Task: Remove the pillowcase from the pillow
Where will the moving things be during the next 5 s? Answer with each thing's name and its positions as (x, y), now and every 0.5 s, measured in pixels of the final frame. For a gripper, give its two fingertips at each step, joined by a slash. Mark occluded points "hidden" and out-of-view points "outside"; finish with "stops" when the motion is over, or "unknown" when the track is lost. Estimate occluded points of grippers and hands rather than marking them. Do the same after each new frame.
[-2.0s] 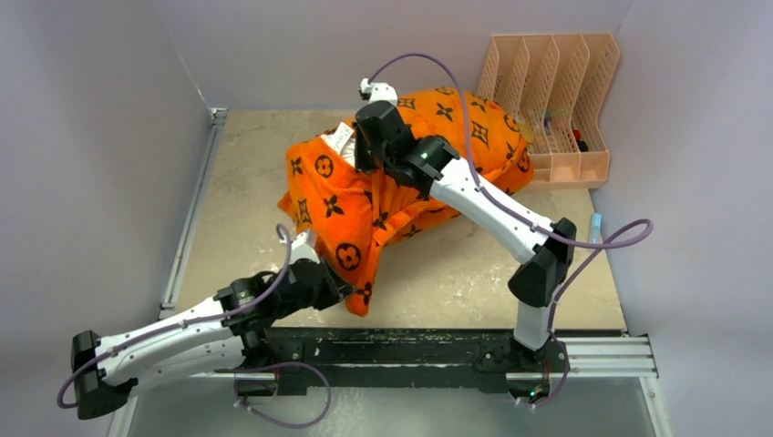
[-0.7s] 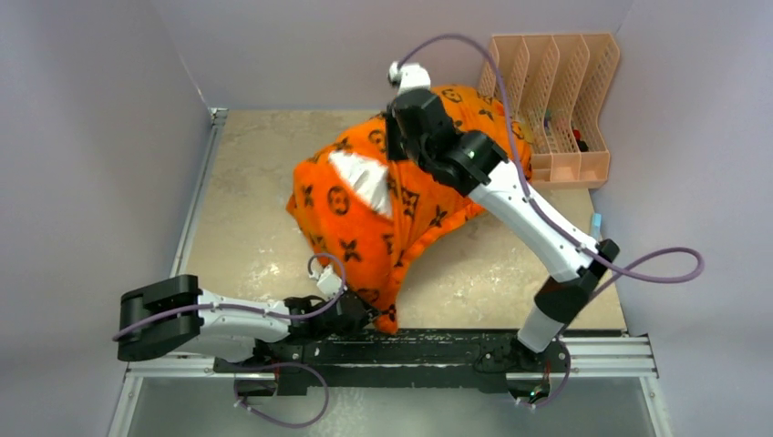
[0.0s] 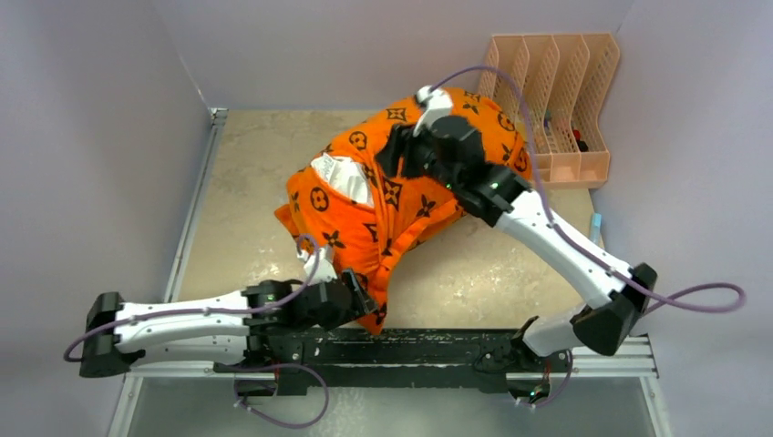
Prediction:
orange patterned pillowcase: (400, 192) (401, 193) (401, 193) (402, 193) (402, 193) (403, 194) (405, 197) (404, 200) (403, 203) stops
white pillow: (399, 185) (399, 186) (400, 186) (400, 186) (400, 186) (401, 187) (402, 190) (401, 193) (399, 197) stops
robot's left gripper: (354, 313)/(376, 304) (314, 279)/(333, 266) (292, 258)/(315, 243) (272, 221)/(293, 204) (284, 216)/(303, 199) (291, 220)/(308, 202) (304, 223)/(316, 207) (300, 234)/(315, 219) (309, 233)/(311, 232) (304, 246)/(306, 245) (306, 254)/(307, 253)
robot's right gripper: (375, 156)/(395, 151) (331, 214)/(349, 201) (341, 218)/(344, 216) (353, 269)/(353, 269) (333, 210)/(349, 196) (336, 241)/(338, 239) (338, 259)/(338, 259) (338, 258)/(339, 258) (339, 259)/(344, 253) (302, 226)/(315, 203) (320, 225)/(348, 207)

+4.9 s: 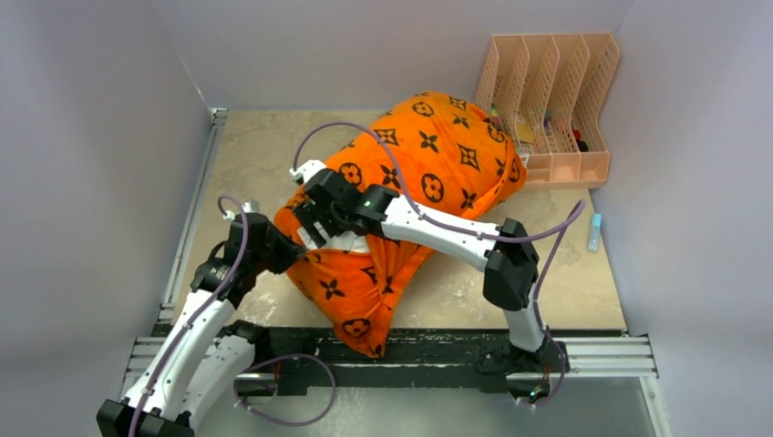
orange patterned pillowcase: (400, 208) (401, 210) (401, 210) (400, 212) (399, 211) (397, 208) (399, 204) (415, 209) (423, 216) stops
white pillow: (397, 202) (397, 204) (397, 204) (397, 205) (397, 204) (395, 201) (397, 198) (412, 202) (420, 209) stops
robot's left gripper: (305, 252)/(306, 251) (312, 258)/(313, 257) (312, 261)/(312, 260) (311, 260)/(312, 259) (311, 266)/(312, 265) (312, 263)/(312, 262) (316, 255)/(317, 254) (341, 250)/(342, 249) (322, 238)/(340, 223) (318, 235)/(342, 223) (326, 233)/(353, 226)
robot's right gripper: (317, 232)/(342, 212) (326, 211)/(359, 207) (310, 224)/(346, 228) (328, 224)/(361, 237) (342, 243)/(356, 248) (335, 212)/(335, 212) (333, 186)/(333, 186) (383, 187)/(383, 187) (405, 219)/(405, 219) (401, 220)/(401, 220) (396, 219)/(396, 219)

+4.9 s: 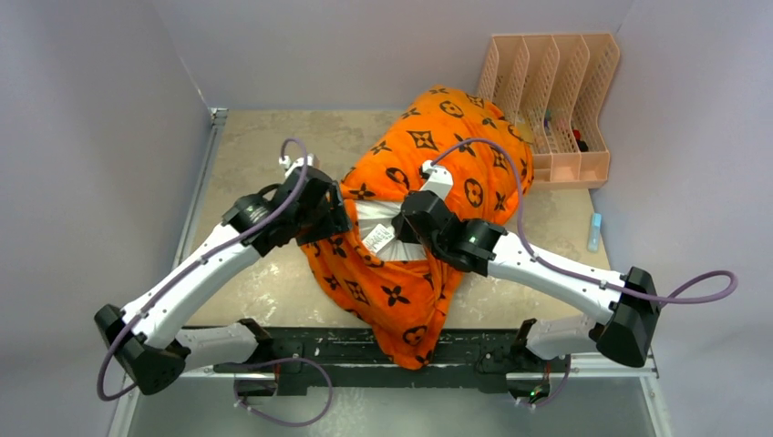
robot's left gripper: (324, 232)/(351, 223) (325, 236)/(327, 235) (298, 244)/(299, 243) (327, 270)/(328, 269) (324, 274)/(336, 265) (283, 244)/(304, 222) (301, 228)/(329, 204) (340, 231)/(347, 224) (344, 223)/(346, 221) (341, 224)/(344, 223) (317, 191)/(319, 190)
robot's right gripper: (397, 219)/(397, 219) (397, 218)/(397, 218) (397, 215)/(397, 215) (392, 210)/(392, 210) (369, 191)/(369, 191) (384, 208)/(384, 208) (388, 212)/(388, 212) (383, 215)/(383, 215) (408, 229)/(431, 224) (430, 298)/(454, 303) (421, 316)/(421, 316)

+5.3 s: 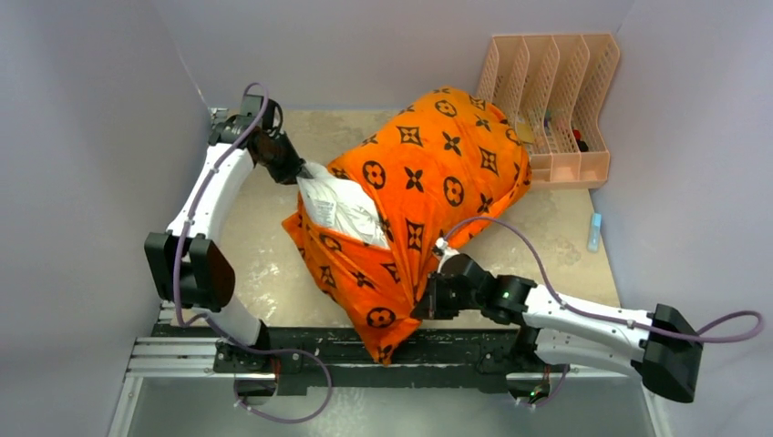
white pillow: (406, 203) (400, 202) (400, 202) (400, 202) (399, 203) (397, 208) (393, 209) (391, 209) (391, 210) (393, 210) (400, 202)
robot's left gripper: (307, 177)/(309, 176) (297, 189)/(299, 187) (297, 189)/(299, 187) (303, 190)/(305, 188) (302, 190)/(304, 189) (301, 180)/(303, 179) (294, 184)/(300, 179) (278, 219)/(298, 199) (287, 246)/(304, 225) (321, 236)/(322, 235) (331, 192)/(333, 191)
robot's right gripper: (414, 320)/(414, 320) (396, 268)/(415, 259) (332, 263)/(347, 248) (327, 251)/(337, 240) (333, 281)/(333, 281) (327, 323)/(327, 323) (328, 319)/(328, 319) (328, 314)/(328, 314) (326, 311)/(326, 311) (315, 304)/(315, 304) (318, 316)/(318, 316)

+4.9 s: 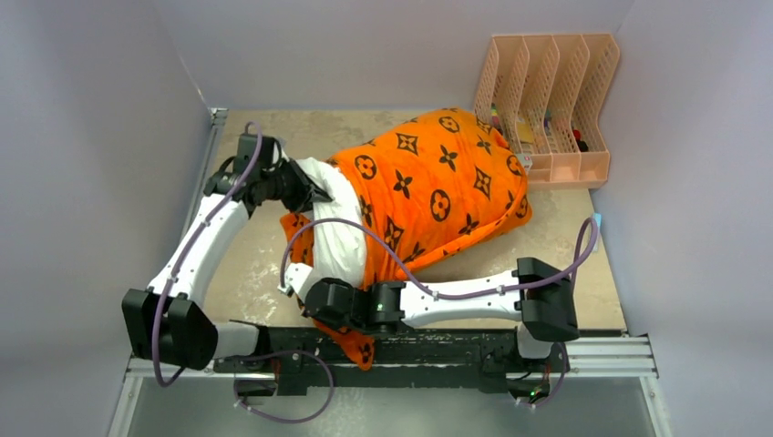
orange patterned pillowcase: (415, 210) (427, 196) (424, 195) (417, 203) (418, 202) (424, 198) (405, 201) (402, 201) (408, 205) (428, 231) (427, 234)
white pillow: (401, 203) (395, 197) (386, 205) (379, 215) (379, 217) (376, 218) (369, 215) (368, 215) (372, 217) (388, 233) (387, 236)
robot's left gripper: (332, 197)/(333, 195) (301, 157)/(302, 155) (284, 207)/(286, 206) (262, 240)/(282, 221) (272, 255)/(288, 238) (276, 238)/(277, 237) (258, 237)/(260, 236) (259, 238)/(260, 237) (259, 236)/(261, 234) (262, 221)/(263, 220) (268, 228)/(270, 226)
robot's right gripper: (317, 316)/(317, 316) (351, 318)/(351, 318) (314, 311)/(341, 282) (366, 230)/(401, 216) (338, 235)/(350, 227) (390, 196)/(390, 196) (419, 195)/(451, 189) (508, 172)/(537, 190) (526, 194)/(526, 194) (577, 239)/(577, 239) (504, 205)/(528, 212)

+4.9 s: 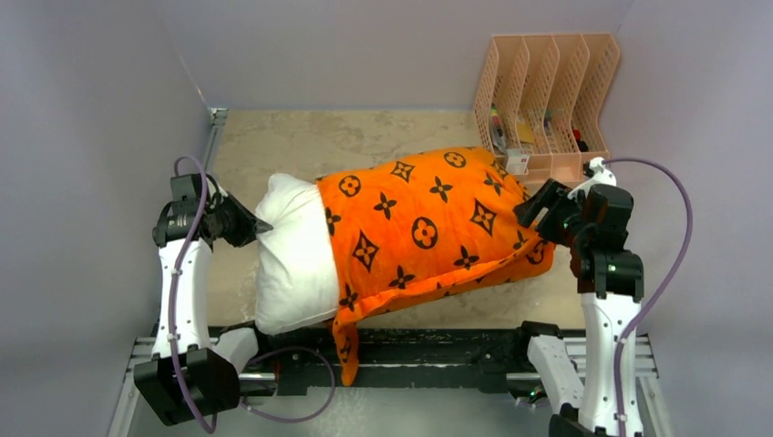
orange patterned pillowcase: (428, 234) (423, 233) (417, 231) (420, 233) (422, 232) (421, 220) (415, 219) (411, 227) (408, 231) (408, 231) (419, 227)
white pillow: (388, 237) (384, 234) (379, 231) (382, 235) (386, 234) (381, 219) (373, 217) (370, 225) (368, 229) (370, 231) (376, 229)
robot's left gripper: (268, 228)/(269, 226) (266, 228)/(267, 226) (263, 225)/(264, 224) (253, 244)/(271, 223) (274, 259)/(291, 236) (287, 209)/(287, 208) (245, 201)/(246, 200) (250, 207)/(251, 205) (261, 217)/(262, 216) (254, 226)/(262, 216) (260, 221)/(261, 220)
robot's right gripper: (517, 207)/(541, 217) (517, 208)/(548, 225) (525, 210)/(545, 233) (527, 225)/(527, 225) (526, 220)/(526, 220) (541, 201)/(541, 201) (578, 203)/(578, 203) (549, 180)/(571, 193) (374, 239)/(398, 227) (304, 270)/(329, 250) (368, 246)/(368, 246)

